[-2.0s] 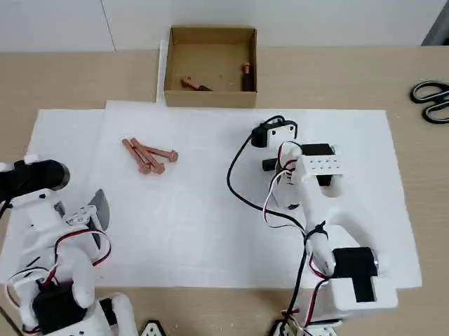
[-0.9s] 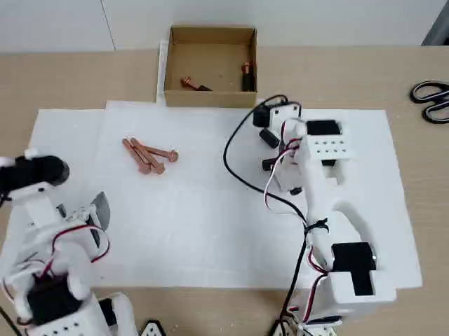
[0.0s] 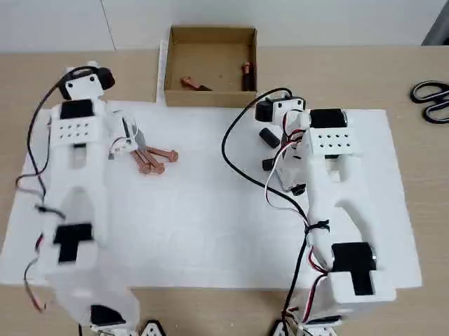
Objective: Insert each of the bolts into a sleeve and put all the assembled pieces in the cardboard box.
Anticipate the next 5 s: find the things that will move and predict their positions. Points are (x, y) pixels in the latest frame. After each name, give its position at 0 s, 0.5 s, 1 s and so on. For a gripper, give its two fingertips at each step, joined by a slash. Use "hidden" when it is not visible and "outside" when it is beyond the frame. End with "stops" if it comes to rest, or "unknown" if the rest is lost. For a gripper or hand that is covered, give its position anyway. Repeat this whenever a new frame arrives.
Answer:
copper bolt: (147, 155) (145, 158) (132, 167) (133, 170) (143, 167) (166, 191) (166, 191) (166, 191) (163, 197) (163, 206) (160, 207)
left gripper: (111, 157)/(145, 149) (129, 162)/(152, 158) (125, 158)/(135, 158) (129, 154)/(140, 154) (144, 154)/(156, 156) (145, 168)/(164, 172) (144, 183)/(165, 184) (147, 195)/(168, 188) (140, 199)/(159, 192) (144, 202)/(159, 196) (152, 196)/(165, 196)

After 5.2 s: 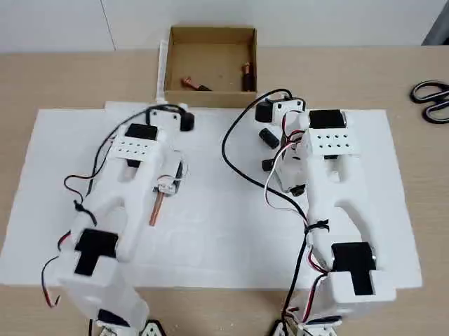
copper bolt: (157, 206) (157, 208) (157, 210) (150, 189) (133, 156) (139, 148) (168, 139) (203, 142) (220, 149) (227, 160) (231, 173)
black sleeve: (297, 186) (297, 186) (297, 186) (302, 171) hidden hidden hidden (239, 197) stops
left gripper: (155, 192)/(167, 195) (155, 195)/(167, 198) (156, 197)/(167, 200) (148, 175)/(159, 178) (127, 147)/(141, 148) (131, 141)/(146, 139) (160, 129)/(175, 126) (194, 128)/(209, 127) (209, 133)/(224, 133) (215, 144)/(231, 144) (221, 158)/(236, 157)
right gripper: (289, 183)/(302, 180) (289, 183)/(302, 180) (289, 183)/(302, 180) (294, 168)/(309, 165) (308, 159)/(324, 155) (285, 177)/(301, 170) (260, 203)/(274, 196) (239, 201)/(254, 194) (230, 200)/(246, 193) stops

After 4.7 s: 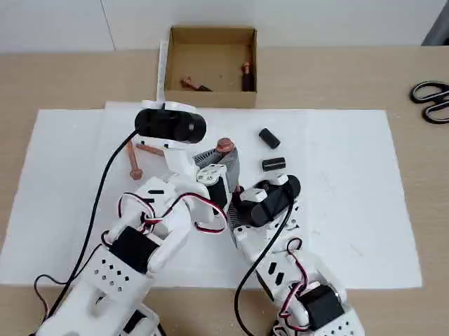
copper bolt: (230, 165) (232, 178) (234, 193) (238, 199) (237, 200) (251, 168) (267, 127) (241, 60) (231, 54) (233, 71) (234, 75)
black sleeve: (239, 197) (239, 200) (237, 202) (239, 203) (238, 204) (251, 172) (267, 133) hidden hidden hidden hidden
left gripper: (219, 149)/(234, 148) (222, 164)/(237, 163) (224, 181)/(239, 182) (224, 180)/(247, 194) (170, 147)/(203, 144) (129, 166)/(166, 161) (91, 198)/(130, 195) stops
right gripper: (231, 200)/(246, 193) (232, 201)/(247, 195) (229, 203)/(245, 197) (231, 202)/(246, 196) (230, 203)/(245, 197) (242, 172)/(258, 166) (258, 132)/(275, 127) (233, 66)/(249, 61) (224, 60)/(239, 56) (225, 76)/(243, 70) (230, 68)/(257, 58)

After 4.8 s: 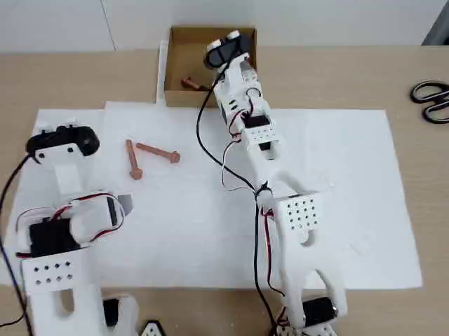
black sleeve: hidden (269, 138) (269, 138) (269, 138) (269, 138) (269, 138) (269, 139) (268, 140) (278, 129) hidden hidden
right gripper: (224, 78)/(248, 69) (239, 54)/(269, 41) (268, 61)/(303, 51) (289, 91)/(326, 83) (275, 122)/(306, 113) (262, 135)/(286, 126) (261, 137)/(281, 130) (260, 140)/(275, 134) (269, 129)/(283, 124) (274, 140)/(289, 134) (273, 181)/(289, 176)

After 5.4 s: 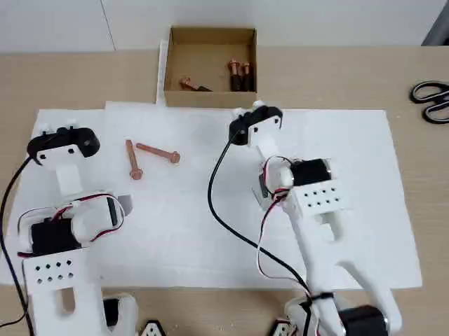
copper bolt: (133, 160) (133, 160) (133, 160) (133, 160) (133, 160) (133, 160) (132, 159) (131, 159) (131, 159) (128, 159) (116, 141)
black sleeve: hidden (267, 201) (268, 204) (270, 207) (271, 207) (273, 206) (278, 199) (290, 187) (295, 186) stops
left gripper: (91, 199)/(130, 195) (91, 199)/(130, 195) (91, 199)/(130, 195) (91, 199)/(130, 195) (91, 199)/(130, 195) (91, 199)/(130, 195) (89, 195)/(129, 191) (86, 176)/(124, 171) (109, 168)/(139, 165) (120, 164)/(135, 164) (111, 145)/(122, 145)
right gripper: (267, 192)/(281, 188) (260, 199)/(274, 194) (260, 202)/(274, 197) (261, 204)/(274, 199) (263, 203)/(276, 199) (265, 203)/(278, 199) (269, 196)/(283, 191) (283, 183)/(296, 179) (287, 181)/(300, 178) stops

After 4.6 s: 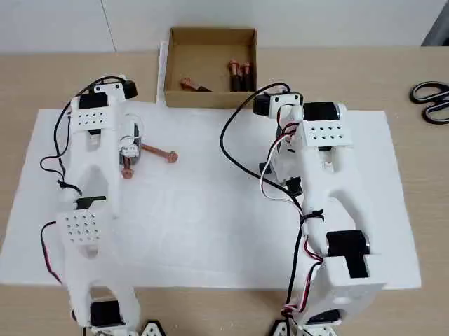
copper bolt: (127, 159) (113, 137) (120, 159) (143, 188) hidden hidden (176, 174) stops
black sleeve: (295, 186) (295, 186) (295, 186) (295, 187) (295, 188) (295, 188) (295, 188) (305, 183) (323, 169) stops
left gripper: (121, 163)/(133, 163) (108, 141)/(120, 140) (111, 161)/(119, 167) (132, 185)/(134, 196) (156, 175)/(155, 186) (166, 167)/(163, 182) (139, 148)/(153, 156) (126, 144)/(147, 136) (145, 158)/(165, 141) (148, 164)/(170, 147) (140, 156)/(162, 141)
right gripper: (287, 181)/(300, 178) (287, 181)/(300, 178) (287, 181)/(300, 178) (287, 183)/(301, 179) (288, 183)/(301, 180) (288, 183)/(301, 180) (288, 183)/(301, 180) (296, 179)/(311, 176) (314, 165)/(330, 162) stops

